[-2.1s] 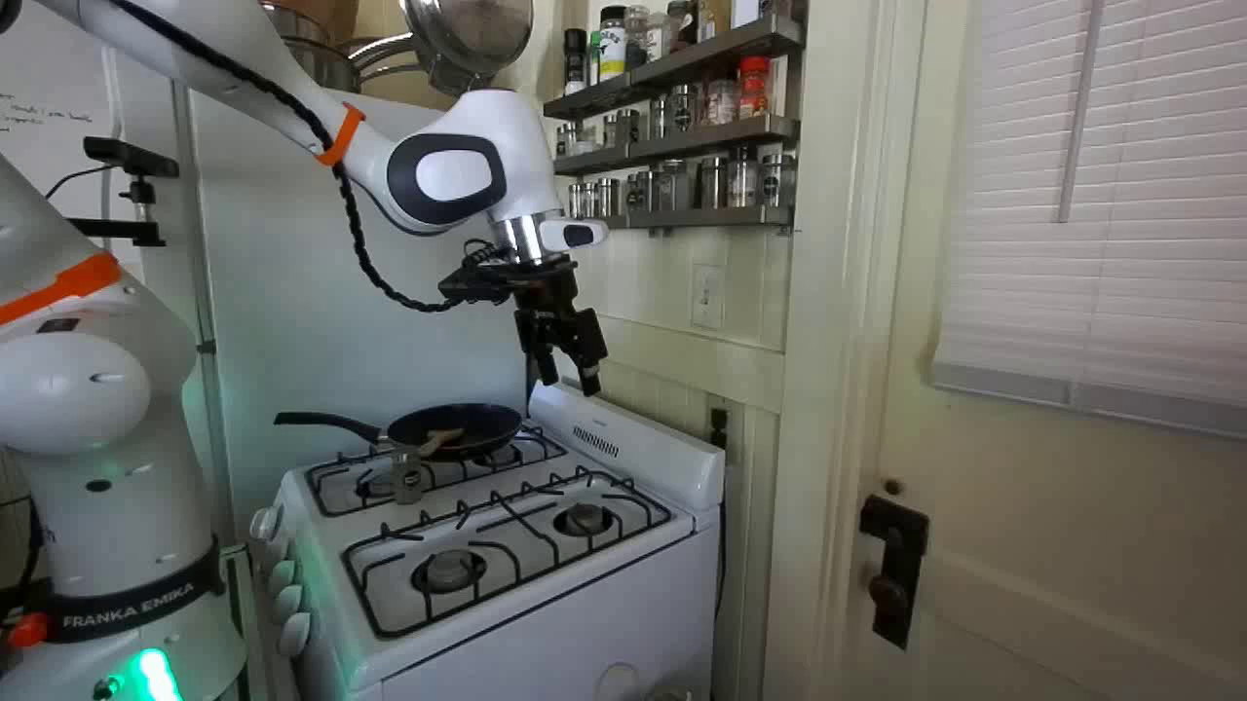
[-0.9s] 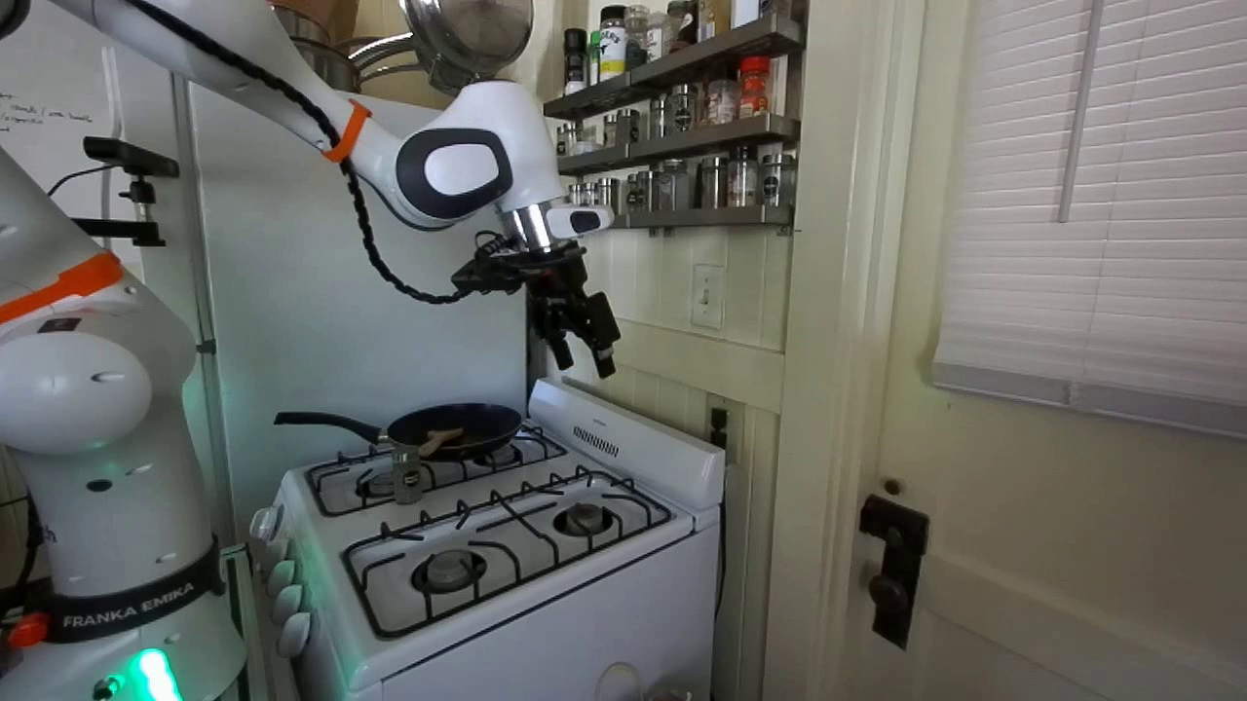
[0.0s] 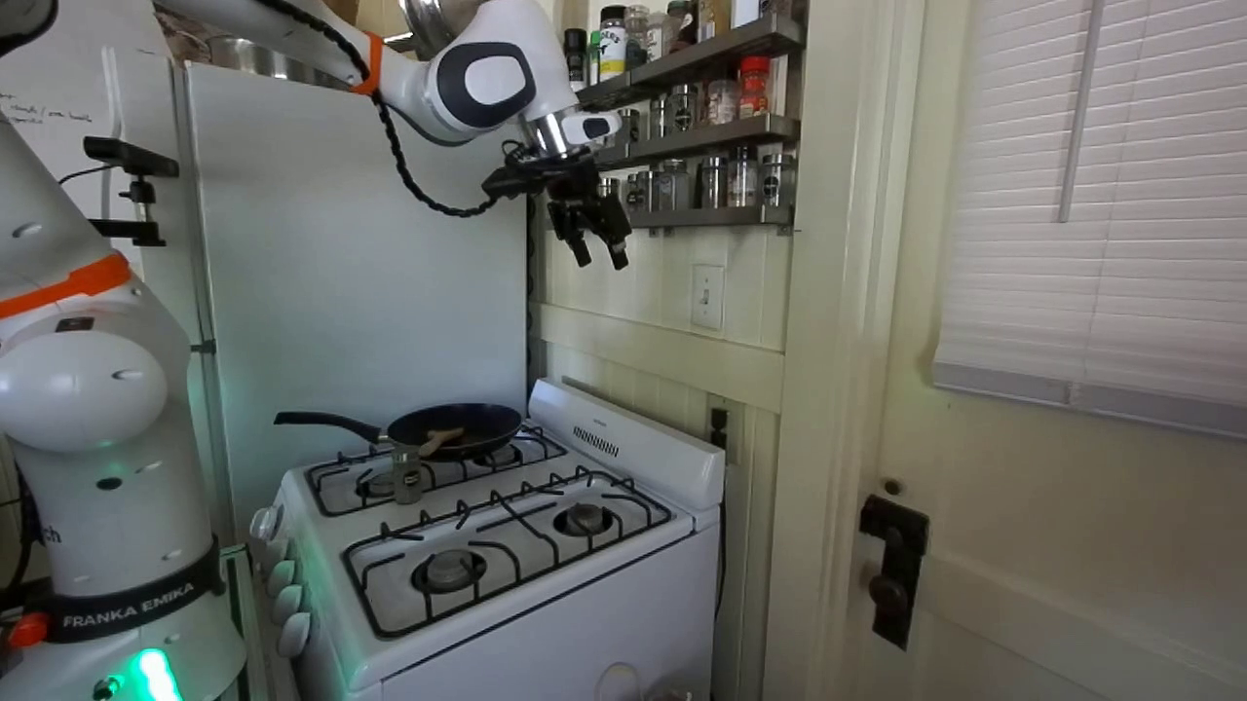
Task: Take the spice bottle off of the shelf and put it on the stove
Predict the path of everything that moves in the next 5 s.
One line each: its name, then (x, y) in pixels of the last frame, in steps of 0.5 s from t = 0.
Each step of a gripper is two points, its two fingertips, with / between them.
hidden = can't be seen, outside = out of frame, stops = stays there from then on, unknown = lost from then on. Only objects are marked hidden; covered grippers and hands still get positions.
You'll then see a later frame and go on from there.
gripper: (621, 268)/(587, 266) (599, 193)/(564, 194) (599, 160)/(563, 163) (621, 99)/(583, 108) (657, 20)/(618, 37) (695, 17)/(655, 36) (703, 24)/(662, 42) (702, 29)/(666, 44) (701, 32)/(682, 40) (696, 27)/(680, 34) (678, 1)/(661, 9)

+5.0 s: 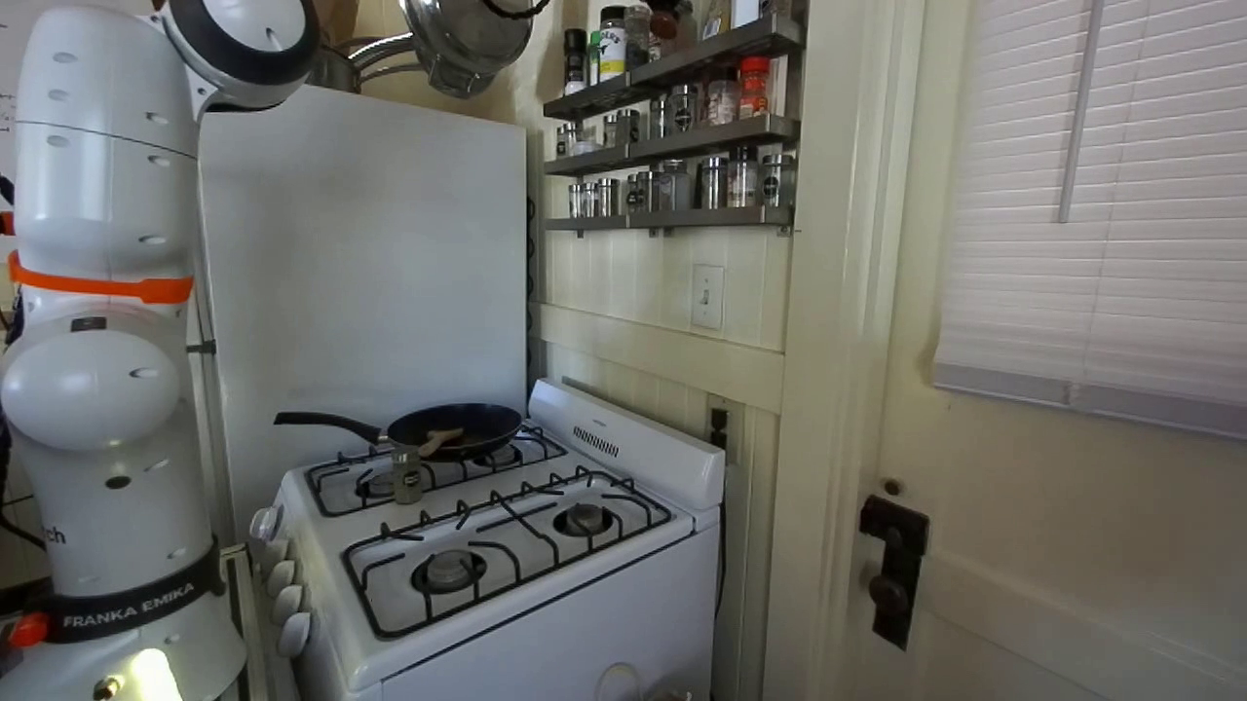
dark spice bottle with black cap: (664, 14) (610, 14) (555, 14) (541, 74) (499, 158) (493, 169) (525, 246) (544, 319) hidden hidden hidden
gripper: (678, 1)/(661, 9) outside (565, 15)/(545, 13) (550, 86)/(529, 82) (505, 175)/(485, 164) (498, 184)/(477, 174) (537, 259)/(516, 250) (535, 331)/(513, 322) (554, 336)/(533, 329) (564, 355)/(544, 352) (565, 359)/(544, 357)

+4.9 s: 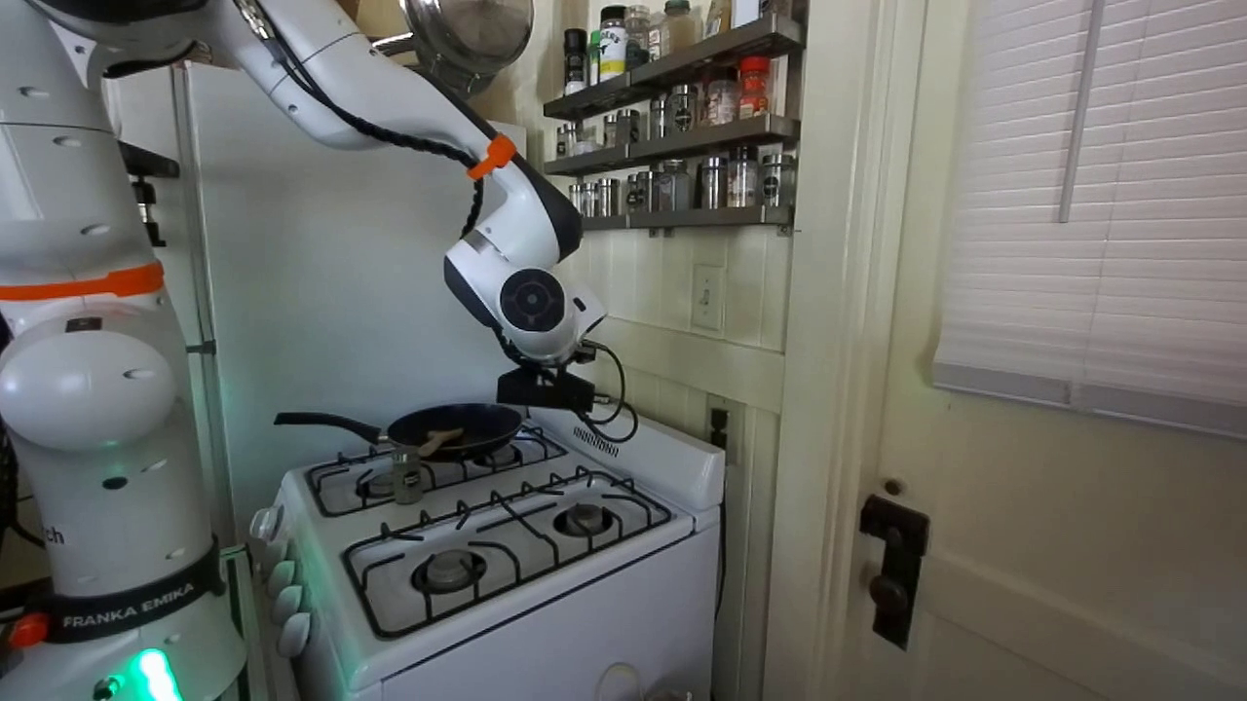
gripper: (564, 360)/(544, 358) (560, 371)/(540, 369) (565, 401)/(545, 401) (566, 420)/(547, 421) (569, 432)/(551, 432) (573, 440)/(555, 441) (573, 444)/(555, 446) (577, 445)/(552, 446) (588, 447)/(545, 446) (586, 426)/(543, 417) (558, 405)/(512, 391)

